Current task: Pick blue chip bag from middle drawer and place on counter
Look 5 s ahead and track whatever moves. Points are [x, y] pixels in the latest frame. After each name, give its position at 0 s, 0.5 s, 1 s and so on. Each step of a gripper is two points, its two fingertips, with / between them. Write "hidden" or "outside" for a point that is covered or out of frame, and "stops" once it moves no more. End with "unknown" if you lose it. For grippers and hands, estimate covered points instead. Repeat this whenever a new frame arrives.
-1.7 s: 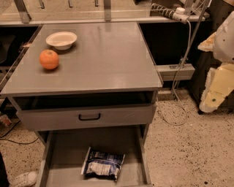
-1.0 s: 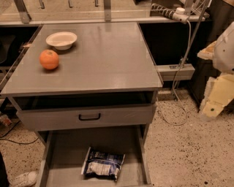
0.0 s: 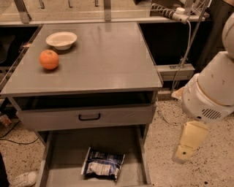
robot gripper: [178, 161]/[172, 95] [158, 179]/[161, 116] [145, 186]/[152, 128] [136, 186]/[144, 134] [132, 184]/[138, 137] [129, 182]/[134, 139] [123, 183]/[129, 141] [115, 183]/[121, 144] [110, 182]/[117, 145] [105, 180]/[113, 144] [103, 178]/[111, 144]

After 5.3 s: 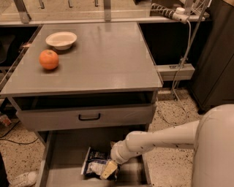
blue chip bag: [103, 164] [103, 164] [103, 164] [103, 164] [102, 165] [101, 165] [101, 165] [101, 165] [103, 165] [105, 161] [107, 158]
robot gripper: [102, 178]/[111, 144] [103, 178]/[113, 145] [104, 179]/[113, 146] [104, 180]/[114, 149] [104, 179]/[113, 151] [105, 175]/[112, 154] [105, 172]/[111, 157] [104, 173]/[111, 157] [106, 171]/[113, 156] [108, 168]/[114, 154] [110, 165]/[117, 151]

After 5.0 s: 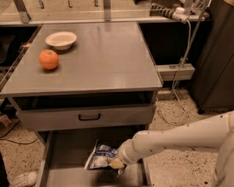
blue chip bag: [107, 158] [112, 153] [114, 151] [122, 148] [129, 141] [135, 132] [138, 126] [138, 114] [137, 103] [135, 90] [129, 75]
robot gripper: [110, 165]/[117, 151] [115, 160]/[121, 147] [117, 158]/[123, 145] [124, 155]/[130, 141] [132, 149]/[138, 135] [137, 141]/[143, 125] [140, 136]/[146, 119] [140, 124]/[147, 108] [141, 112]/[147, 96] [139, 99]/[145, 83] [133, 83]/[139, 68]

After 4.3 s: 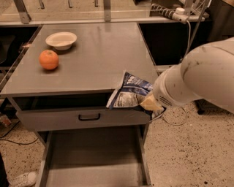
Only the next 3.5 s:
blue chip bag: [137, 95] [131, 80] [125, 65] [120, 56] [116, 58] [112, 60] stops
robot gripper: [141, 104]/[147, 88] [135, 89]/[141, 73] [129, 73]/[135, 58] [124, 63]/[129, 49] [120, 64]/[125, 50] [116, 66]/[122, 52] stops

